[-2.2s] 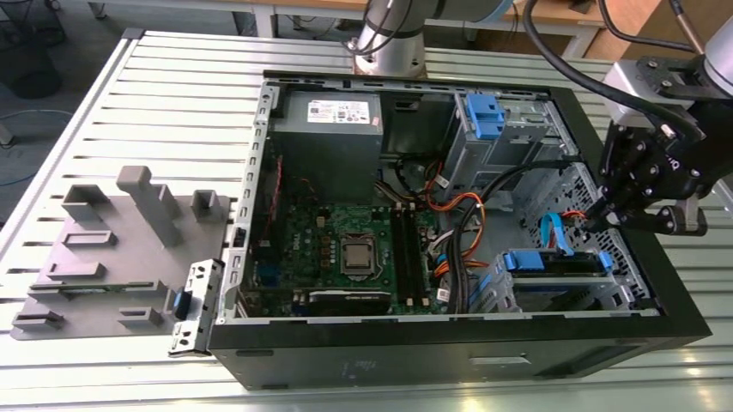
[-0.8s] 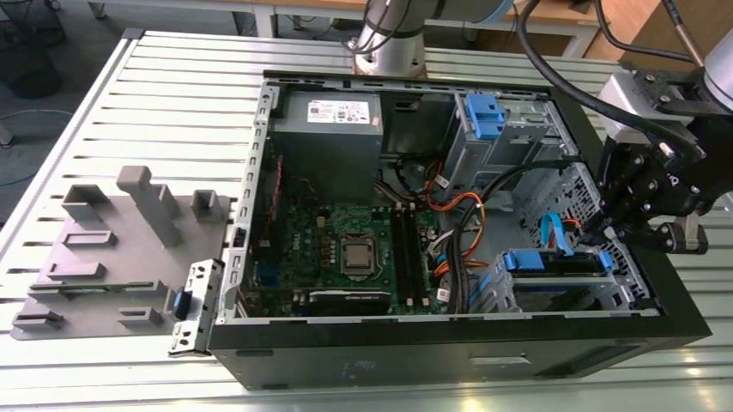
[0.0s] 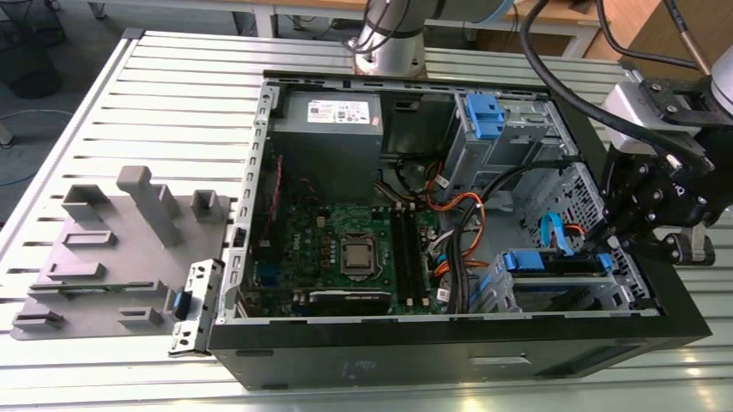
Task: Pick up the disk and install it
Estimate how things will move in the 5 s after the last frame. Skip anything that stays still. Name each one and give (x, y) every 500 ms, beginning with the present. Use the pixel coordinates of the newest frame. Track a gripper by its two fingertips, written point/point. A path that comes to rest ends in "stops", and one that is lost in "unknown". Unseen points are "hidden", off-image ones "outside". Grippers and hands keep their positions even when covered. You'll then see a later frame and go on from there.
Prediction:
gripper: (597, 242)/(599, 247) (597, 244)/(599, 250) (596, 247)/(598, 253) (594, 249)/(596, 255) (594, 249)/(596, 256) (592, 244)/(598, 261) stops

